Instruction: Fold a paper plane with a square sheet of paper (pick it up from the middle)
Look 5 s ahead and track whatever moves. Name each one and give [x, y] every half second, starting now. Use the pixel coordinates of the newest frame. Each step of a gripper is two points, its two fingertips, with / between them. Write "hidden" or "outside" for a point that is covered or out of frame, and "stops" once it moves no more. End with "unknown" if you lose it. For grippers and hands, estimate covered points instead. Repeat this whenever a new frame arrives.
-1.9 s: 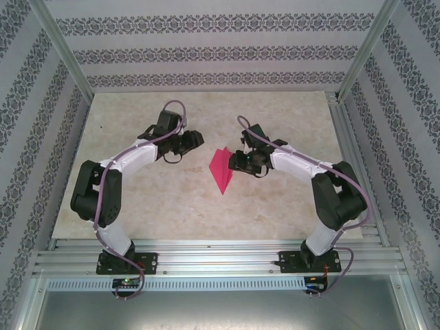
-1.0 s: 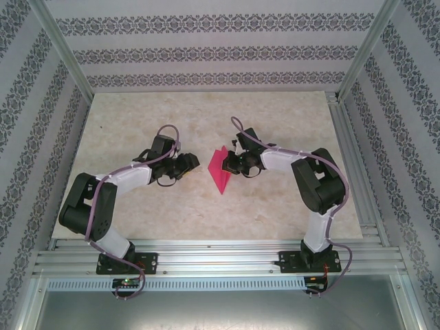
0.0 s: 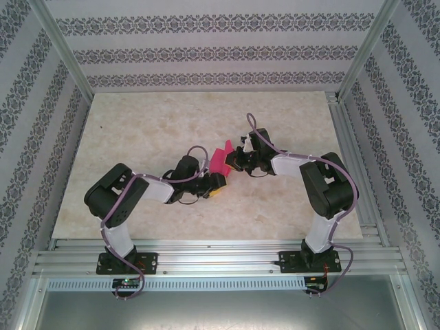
pink folded paper: [221, 162] [221, 164] [222, 163] [223, 163] [229, 171] [235, 179] [241, 187] [247, 193] [244, 193] [242, 193] [240, 186]
robot's left gripper: [220, 190]/[227, 184] [223, 188]/[227, 185] [225, 187]/[226, 186] [221, 184]/[221, 184] [208, 180]/[208, 180] [216, 202]/[216, 203] [218, 207]/[222, 215] [215, 193]/[222, 198] [221, 201]/[231, 206] [225, 196]/[232, 199] [230, 193]/[230, 193]
robot's right gripper: [224, 163]/[224, 163] [225, 166]/[225, 167] [225, 166]/[227, 167] [237, 156]/[242, 160] [268, 150]/[274, 154] [277, 156]/[283, 161] [275, 158]/[281, 163] [265, 169]/[273, 173] [255, 189]/[262, 193] [252, 191]/[259, 194] [251, 194]/[259, 198]

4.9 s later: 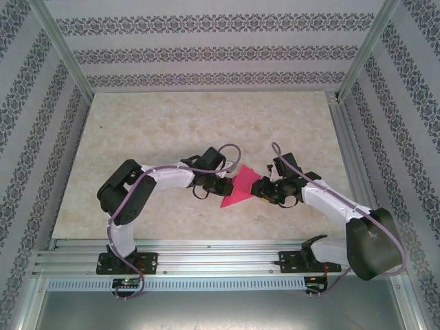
pink folded paper: [241, 186] [237, 183] [233, 179] [230, 177] [230, 177] [228, 174] [226, 170] [223, 170] stops
robot's left gripper: [230, 193]/[231, 193] [227, 192]/[227, 192] [224, 190]/[225, 190] [222, 188]/[222, 188] [222, 188]/[222, 187] [223, 185]/[223, 185] [215, 184]/[221, 180] [208, 176]/[209, 175] [216, 168]/[216, 167] stops
robot's right gripper: [251, 194]/[259, 197] [247, 191]/[255, 195] [238, 187]/[245, 192] [237, 186]/[243, 191] [233, 177]/[239, 182] [235, 176]/[237, 178] [232, 170]/[232, 170] [229, 167]/[229, 167] [227, 168]/[228, 168] [224, 167]/[230, 167] [221, 175]/[227, 176]

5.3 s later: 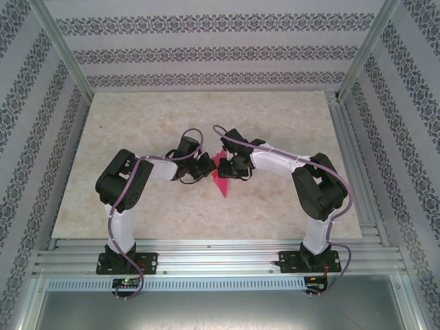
pink folded paper: [221, 171] [220, 170] [216, 167] [214, 166] [214, 167] [213, 168] [212, 168] stops
robot's left gripper: [216, 169]/[216, 169] [212, 166]/[216, 162] [203, 156]/[210, 146] [207, 157]/[211, 149] [208, 159]/[210, 156] [208, 158]/[211, 154] [209, 157]/[212, 154] [210, 156]/[211, 155] [208, 156]/[208, 155] stops

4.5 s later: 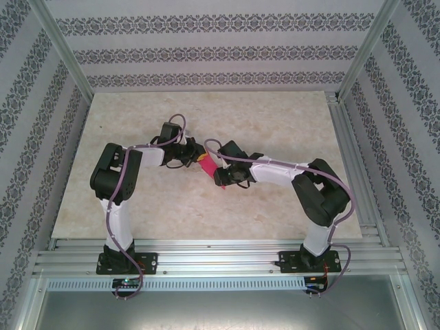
pink folded paper: [210, 166] [210, 166] [210, 166] [211, 166] [211, 167] [209, 169] [209, 170] [209, 170] [207, 171] stops
robot's left gripper: [207, 154]/[207, 154] [207, 155]/[207, 155] [204, 158]/[208, 151] [199, 154]/[207, 143] [205, 162]/[213, 150] [204, 166]/[211, 153] [206, 166]/[211, 158] [209, 161]/[210, 160] [205, 161]/[205, 161] [203, 167]/[203, 166] [199, 170]/[199, 169]
robot's right gripper: [217, 180]/[224, 179] [220, 178]/[222, 178] [221, 179]/[221, 179] [224, 178]/[224, 178] [224, 178]/[224, 178] [222, 179]/[222, 179] [222, 178]/[222, 178] [222, 179]/[222, 179] [218, 180]/[225, 176] [218, 173]/[220, 173] [212, 181]/[215, 181]

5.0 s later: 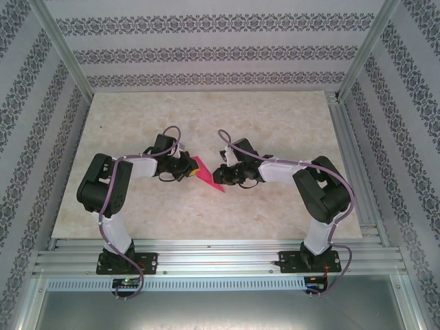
pink folded paper: [205, 173] [205, 173] [205, 173] [204, 171] [204, 170] [204, 169] [205, 168] [205, 168] [206, 168] [206, 168] [210, 166]
robot's left gripper: [199, 170]/[199, 169] [199, 171]/[199, 171] [200, 170]/[200, 169] [200, 170]/[200, 169] [201, 168]/[201, 168] [201, 167]/[201, 167] [202, 166]/[202, 166] [202, 165]/[202, 165] [202, 164]/[204, 162] [204, 156]/[204, 156] [205, 156]/[205, 155]
robot's right gripper: [213, 181]/[215, 181] [212, 185]/[214, 185] [213, 185]/[215, 185] [214, 186]/[217, 187] [217, 185]/[219, 186] [214, 183]/[216, 184] [216, 186]/[217, 186] [209, 167]/[211, 168] [211, 173]/[212, 173] [210, 171]/[212, 172] [204, 159]/[206, 160]

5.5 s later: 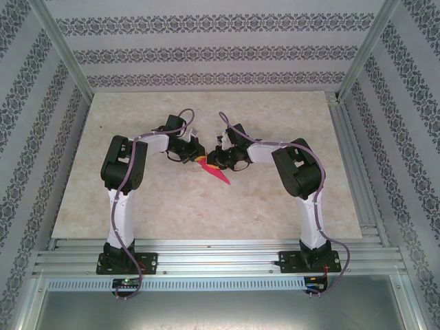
robot's left gripper: [205, 157]/[206, 156] [200, 151]/[205, 147] [201, 147]/[202, 146] [206, 154]/[207, 153] [202, 150]/[205, 148] [203, 150]/[207, 146] [205, 150]/[209, 146] [206, 157]/[210, 152] [207, 154]/[211, 150] [207, 154]/[211, 151] [209, 150]/[213, 146]
robot's right gripper: [206, 165]/[208, 166] [207, 165]/[209, 166] [207, 165]/[208, 166] [207, 165]/[208, 166] [207, 165]/[209, 166] [208, 165]/[209, 166] [208, 165]/[209, 166] [208, 164]/[209, 165] [209, 166]/[211, 167] [220, 178]/[223, 179] [230, 186]/[232, 187]

